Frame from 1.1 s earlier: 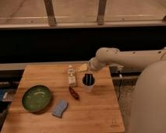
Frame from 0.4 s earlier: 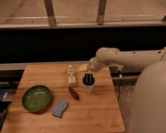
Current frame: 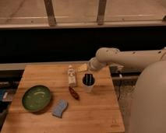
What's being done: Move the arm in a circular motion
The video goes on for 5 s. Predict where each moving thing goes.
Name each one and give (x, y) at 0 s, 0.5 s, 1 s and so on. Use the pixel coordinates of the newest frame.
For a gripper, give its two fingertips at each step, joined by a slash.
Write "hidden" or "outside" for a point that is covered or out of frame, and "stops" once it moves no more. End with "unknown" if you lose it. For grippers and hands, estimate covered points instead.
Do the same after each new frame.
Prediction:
robot's right gripper: (79, 72)/(94, 71) (79, 72)/(94, 71) (78, 70)/(93, 69) (69, 62)/(83, 59) (57, 61)/(70, 56) (50, 70)/(64, 63) (60, 78)/(76, 71) (77, 72)/(93, 67) (80, 62)/(96, 58) (65, 61)/(80, 55) (48, 67)/(62, 59)

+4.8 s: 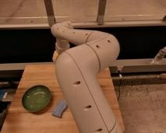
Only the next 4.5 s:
robot's right gripper: (56, 63)/(70, 56) (42, 72)/(56, 63) (48, 77)/(63, 68) (63, 80)/(80, 72) (82, 74)/(100, 70) (86, 62)/(103, 58) (75, 58)/(91, 54) (60, 65)/(75, 58) (55, 75)/(71, 65) (71, 75)/(89, 68)

